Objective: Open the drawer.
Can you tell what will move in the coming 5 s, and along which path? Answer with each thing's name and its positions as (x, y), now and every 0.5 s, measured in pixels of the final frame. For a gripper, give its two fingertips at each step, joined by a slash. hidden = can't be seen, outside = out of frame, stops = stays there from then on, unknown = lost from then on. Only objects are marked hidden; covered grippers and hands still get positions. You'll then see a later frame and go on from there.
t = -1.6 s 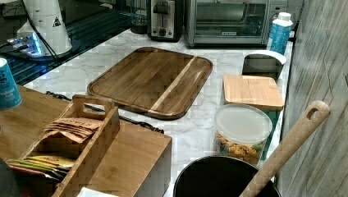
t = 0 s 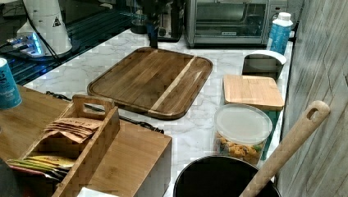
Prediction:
wooden drawer with black handle: (67, 153) (67, 153) (67, 153) (67, 153) (67, 153) (67, 153) (67, 153) (73, 148) (79, 142) (89, 132) (109, 111)
black robot gripper: (154, 48)/(154, 40) (129, 67)/(153, 57) (117, 75)/(143, 64) (105, 83)/(133, 72) (99, 98)/(130, 85) (96, 111)/(128, 99) (93, 122)/(123, 111) (100, 116)/(130, 104) (106, 110)/(136, 97) (117, 101)/(144, 89) (136, 84)/(156, 77)

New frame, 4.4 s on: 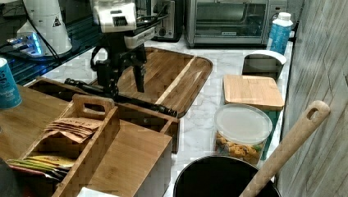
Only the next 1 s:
wooden drawer with black handle: (83, 138) (107, 113) (117, 103)
black robot gripper: (111, 106)/(141, 92) (134, 85)/(155, 78) (142, 77)/(160, 71)

